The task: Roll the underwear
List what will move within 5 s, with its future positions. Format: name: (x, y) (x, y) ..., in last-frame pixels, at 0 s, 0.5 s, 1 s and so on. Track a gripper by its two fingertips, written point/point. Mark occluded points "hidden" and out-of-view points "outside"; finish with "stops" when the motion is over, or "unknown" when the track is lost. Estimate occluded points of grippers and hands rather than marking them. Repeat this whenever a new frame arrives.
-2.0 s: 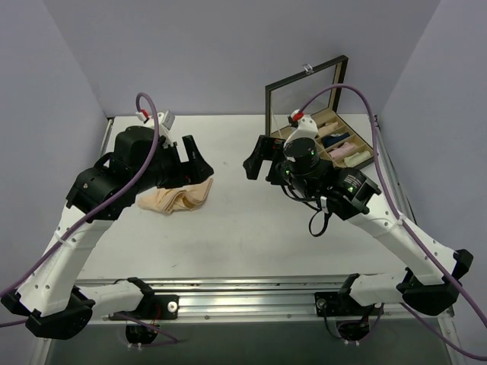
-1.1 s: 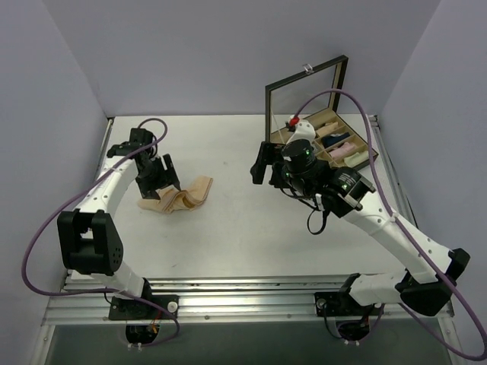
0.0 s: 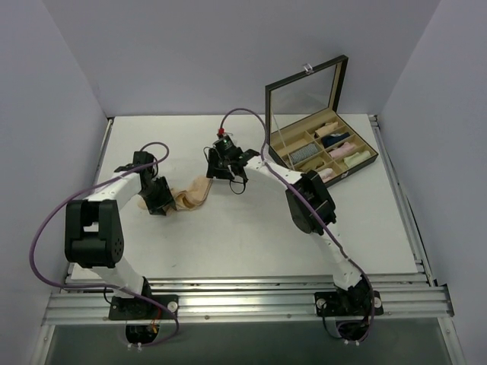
beige underwear: (179, 197) (178, 197) (178, 197) (200, 192) (237, 186) (240, 186) (243, 185) (246, 183) (247, 182) (254, 189) (260, 200)
robot's left gripper: (166, 214)/(176, 209) (173, 214)/(173, 214) (174, 213)/(174, 213) (187, 209)/(187, 209) (202, 207)/(204, 206) (219, 208)/(232, 205) (232, 194)/(244, 193) (235, 192)/(235, 192) (227, 182)/(227, 182) (224, 181)/(224, 181) (217, 214)/(217, 214)
robot's right gripper: (207, 177)/(218, 177) (201, 181)/(212, 182) (205, 178)/(210, 179) (232, 180)/(234, 180) (263, 172)/(265, 173) (269, 191)/(271, 191) (271, 189)/(273, 189) (272, 189)/(274, 190) (276, 195)/(277, 196) (280, 182)/(282, 182) (300, 183)/(302, 183)

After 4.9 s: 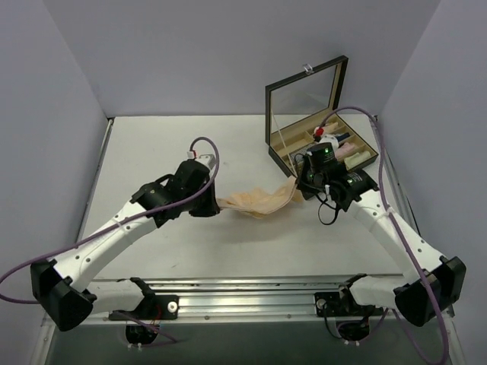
beige underwear: (263, 201) (247, 197) (232, 194) (225, 191) (225, 191) (225, 191) (230, 190) (231, 193) (238, 202) (234, 200) (227, 197)
robot's left gripper: (218, 209)/(218, 209) (202, 219)/(202, 219) (181, 202)/(181, 202) (170, 195)/(179, 188) (172, 202)/(182, 195) (181, 198)/(181, 198) (182, 197)/(182, 197) (181, 198)/(181, 198) (184, 202)/(184, 202) (184, 187)/(184, 187) (177, 193)/(177, 193)
robot's right gripper: (297, 181)/(299, 182) (286, 174)/(288, 175) (232, 161)/(234, 162) (234, 161)/(245, 161) (255, 184)/(264, 184) (227, 202)/(237, 200) (210, 225)/(222, 222) (217, 217)/(219, 216) (223, 209)/(224, 208) (237, 198)/(245, 196) (261, 211)/(267, 209)

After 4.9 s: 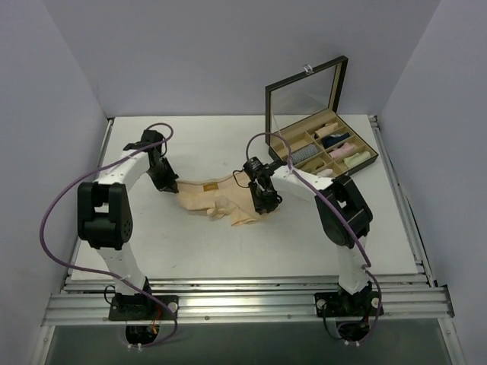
beige underwear: (228, 198) (222, 189) (219, 184) (220, 183) (221, 183) (221, 182) (221, 182) (219, 186) (218, 194) (217, 196) (215, 198)
robot's left gripper: (178, 191)/(178, 191) (175, 193)/(175, 193) (176, 196)/(176, 196) (175, 197)/(175, 197) (175, 198)/(175, 198) (174, 197)/(174, 197) (174, 197)/(174, 197) (174, 199)/(174, 199) (176, 219)/(176, 219) (185, 213)/(190, 210) (206, 246)/(209, 245)
robot's right gripper: (261, 212)/(267, 211) (252, 172)/(260, 170) (225, 192)/(233, 189) (205, 214)/(212, 212) (203, 213)/(209, 211) (203, 208)/(210, 207) (204, 207)/(206, 207) (214, 224)/(216, 224) (211, 244)/(213, 243) (242, 185)/(244, 185) (248, 192)/(249, 192)

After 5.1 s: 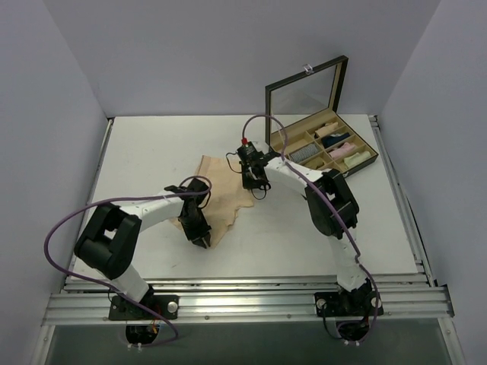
robot's left gripper: (206, 247)/(208, 246) (203, 256)/(205, 256) (181, 217)/(187, 213) (167, 230)/(174, 224) (169, 234)/(177, 228) (164, 232)/(172, 225) (168, 223)/(176, 216) (170, 219)/(178, 211) (168, 218)/(178, 209) (176, 214)/(176, 214) (176, 213)/(176, 213)
robot's right gripper: (248, 187)/(250, 187) (243, 180)/(245, 179) (243, 191)/(246, 191) (241, 210)/(244, 210) (241, 213)/(245, 213) (239, 213)/(242, 213) (239, 213)/(241, 213) (239, 213)/(241, 212) (239, 213)/(241, 213) (239, 212)/(241, 212) (256, 211)/(257, 211)

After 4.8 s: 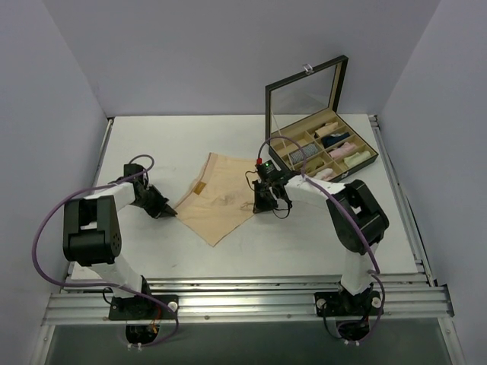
beige underwear: (221, 196) (220, 197) (219, 197) (219, 198) (219, 198) (212, 208) (203, 221) (200, 224) (198, 219) (201, 213) (204, 210)
robot's left gripper: (176, 213)/(176, 213) (176, 214)/(176, 214) (176, 216)/(176, 216) (177, 216)/(177, 216) (177, 216)/(177, 216) (165, 223)/(165, 223) (158, 235)/(158, 235) (155, 228)/(155, 228) (162, 204)/(162, 204) (178, 189)/(178, 189) (187, 186)/(187, 186)
robot's right gripper: (254, 212)/(255, 212) (257, 214)/(261, 214) (216, 231)/(223, 228) (207, 245)/(214, 240) (208, 246)/(212, 242) (207, 255)/(208, 254) (200, 264)/(201, 263) (194, 251)/(196, 249) (208, 214)/(210, 213) (217, 198)/(219, 197) (226, 194)/(228, 193)

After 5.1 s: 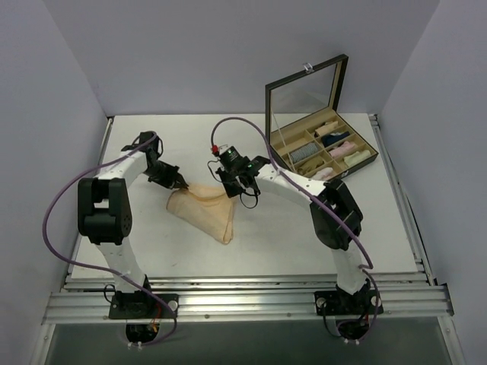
beige underwear: (205, 210) (206, 210) (207, 210) (205, 209) (205, 210) (232, 213) (236, 228) stops
robot's left gripper: (187, 188)/(187, 188) (180, 189)/(188, 177) (170, 202)/(182, 193) (169, 209)/(174, 206) (162, 208)/(173, 202) (176, 197)/(187, 191) (203, 186)/(216, 182) (219, 192)/(232, 188) (229, 191)/(241, 188) (234, 197)/(240, 196) (235, 194)/(235, 194)
robot's right gripper: (228, 195)/(230, 194) (234, 193)/(239, 191) (228, 182)/(235, 180) (229, 189)/(234, 187) (233, 190)/(234, 190) (265, 214)/(267, 214) (253, 254)/(260, 255) (279, 206)/(285, 208) (275, 201)/(279, 202) (271, 202)/(275, 202) (272, 204)/(273, 204)

